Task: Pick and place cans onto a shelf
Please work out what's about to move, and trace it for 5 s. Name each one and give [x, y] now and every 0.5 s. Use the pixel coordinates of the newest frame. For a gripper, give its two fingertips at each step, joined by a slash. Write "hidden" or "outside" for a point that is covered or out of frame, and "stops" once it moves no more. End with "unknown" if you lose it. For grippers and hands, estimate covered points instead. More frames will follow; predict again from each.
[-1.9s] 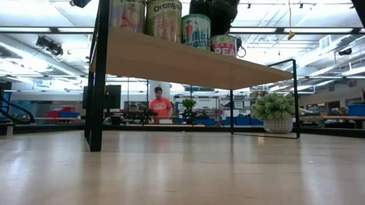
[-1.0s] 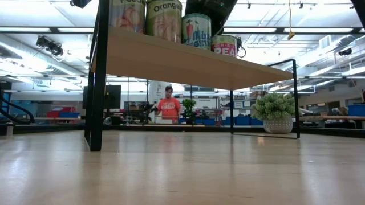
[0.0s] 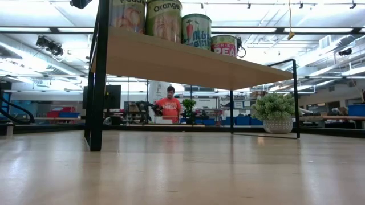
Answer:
green tuna can: hidden hidden hidden hidden hidden hidden hidden [335, 33] [294, 14] [260, 44] [253, 57]
robot's right gripper: outside/[238, 0] outside outside/[346, 49] outside outside outside outside outside/[312, 58] [303, 7]/[278, 26] [260, 52]/[249, 57] [254, 68]/[242, 72]

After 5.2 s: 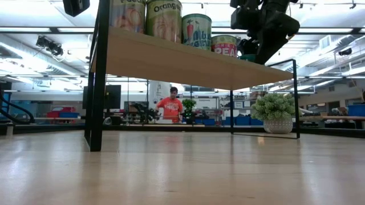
robot's right gripper: [254, 69]/[242, 73] [256, 68]/[242, 74] [259, 61]/[244, 68] [260, 55]/[246, 61] [275, 58]/[257, 66] [270, 53]/[253, 63] [267, 52]/[252, 60] [287, 37]/[265, 48] [285, 10]/[257, 29] [280, 20]/[254, 38] [264, 40]/[241, 51]

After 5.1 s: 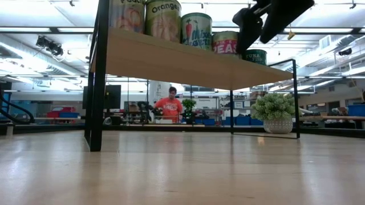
robot's left gripper: outside outside outside outside outside outside outside [104, 14]/[104, 14] [103, 24]/[103, 24] [105, 38]/[105, 38] [103, 65]/[103, 65]
robot's right gripper: [261, 42]/[239, 52] [269, 36]/[247, 50] [284, 55]/[262, 61] [303, 51]/[278, 61] outside/[262, 21] outside/[270, 13] outside/[280, 8] [283, 2]/[281, 10] [287, 16]/[287, 16] [282, 28]/[282, 29] [278, 48]/[278, 49]

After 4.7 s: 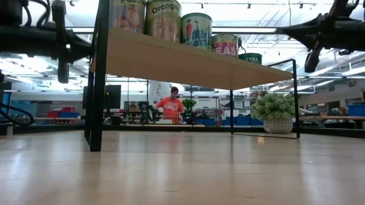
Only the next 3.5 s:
robot's left gripper: [105, 48]/[105, 48] [101, 71]/[102, 71] stops
robot's right gripper: [281, 32]/[281, 32] [277, 50]/[277, 51] stops

